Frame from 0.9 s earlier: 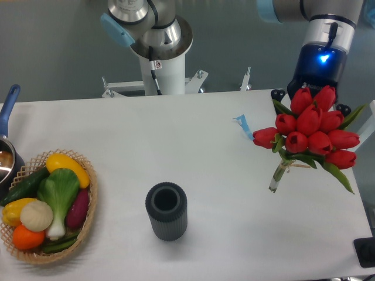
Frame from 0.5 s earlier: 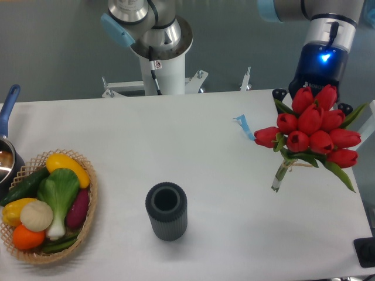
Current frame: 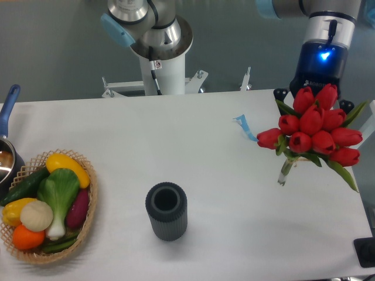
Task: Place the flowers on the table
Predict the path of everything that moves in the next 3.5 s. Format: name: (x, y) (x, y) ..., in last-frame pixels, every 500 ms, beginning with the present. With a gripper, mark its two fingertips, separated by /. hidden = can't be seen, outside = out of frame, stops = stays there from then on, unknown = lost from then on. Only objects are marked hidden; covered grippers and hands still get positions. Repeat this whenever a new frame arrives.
red tulip bouquet: (313, 133) (298, 152) (285, 169) (273, 184) (262, 200) (259, 208) stops
gripper: (306, 150)/(291, 146) (313, 151)/(298, 150) (295, 160)/(283, 158) (279, 178)/(270, 174) (270, 194)/(262, 190) (278, 202)/(257, 190) (311, 195)/(276, 182) (343, 155)/(305, 141)

